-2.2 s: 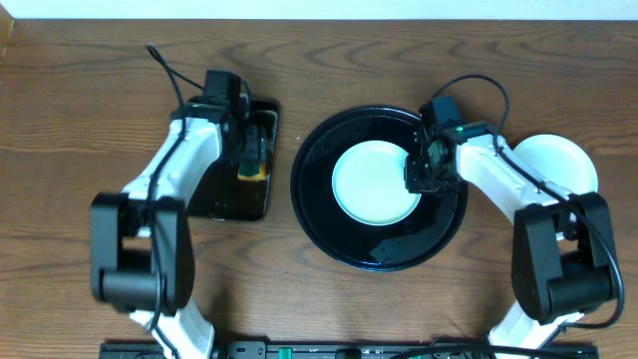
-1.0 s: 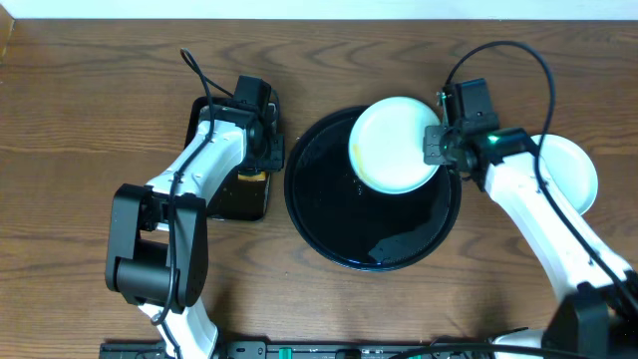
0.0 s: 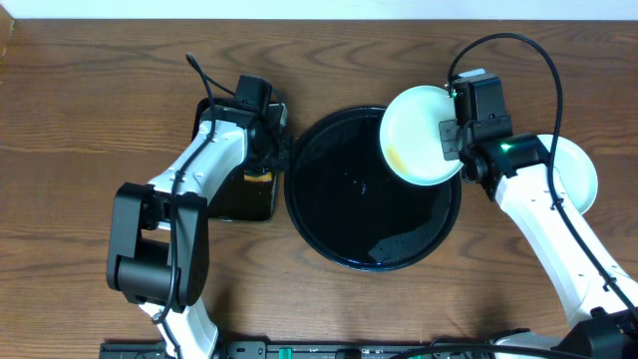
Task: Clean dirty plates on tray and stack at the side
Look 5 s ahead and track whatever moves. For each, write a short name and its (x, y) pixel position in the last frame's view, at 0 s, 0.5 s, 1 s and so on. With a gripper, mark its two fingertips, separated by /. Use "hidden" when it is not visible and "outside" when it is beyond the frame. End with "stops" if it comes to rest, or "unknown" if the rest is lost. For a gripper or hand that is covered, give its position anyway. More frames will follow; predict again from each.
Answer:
pale green plate: (423, 136) (428, 138) (435, 131) (422, 119) (432, 115) (464, 123) (497, 132) (523, 143) (540, 159) (551, 172) (552, 177)
rectangular black water tray: (235, 160) (248, 161) stops
green and yellow sponge: (259, 161) (272, 161) stops
robot's left gripper: (278, 163)/(291, 162) (292, 162)/(304, 163) (291, 156)/(306, 156) (277, 144)/(295, 144) (255, 144)/(277, 141) (255, 144)/(277, 141) (254, 145)/(277, 143) (254, 147)/(276, 145) (229, 157)/(253, 155) (221, 157)/(251, 155) (215, 159)/(256, 156)
robot's right gripper: (469, 124)/(469, 124) (474, 123)/(474, 123) (477, 113)/(477, 113) (451, 96)/(451, 96) (451, 92)/(451, 92) (453, 96)/(453, 96) (514, 132)/(514, 132) (588, 167)/(588, 167) (587, 189)/(587, 189) (578, 179)/(605, 206) (511, 160)/(548, 177)

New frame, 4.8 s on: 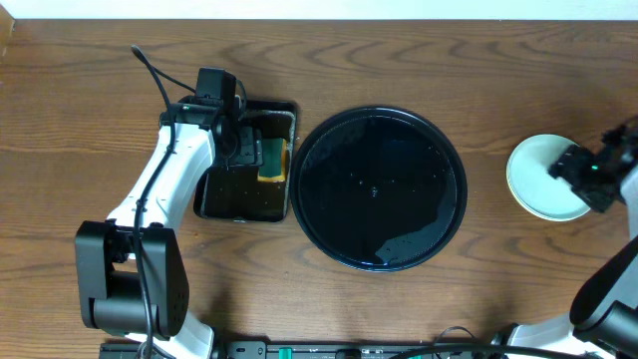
robot's left gripper: (217, 158)/(254, 156) (204, 180)/(244, 174) (192, 195)/(235, 186) (183, 189)/(230, 185) stops
robot's right gripper: (548, 168)/(578, 190) (469, 169)/(514, 178) (463, 166)/(514, 170) (481, 185)/(538, 189) (483, 201)/(541, 204) (484, 204)/(543, 208) (487, 185)/(549, 184) (471, 192)/(531, 186) (455, 208)/(511, 201) stops

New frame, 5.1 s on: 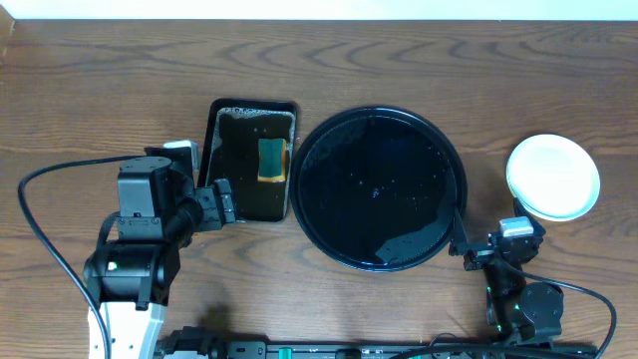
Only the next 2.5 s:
robot's left gripper: (182, 189)/(230, 185) (175, 203)/(223, 200) (173, 198)/(221, 196) (174, 207)/(220, 201) stops

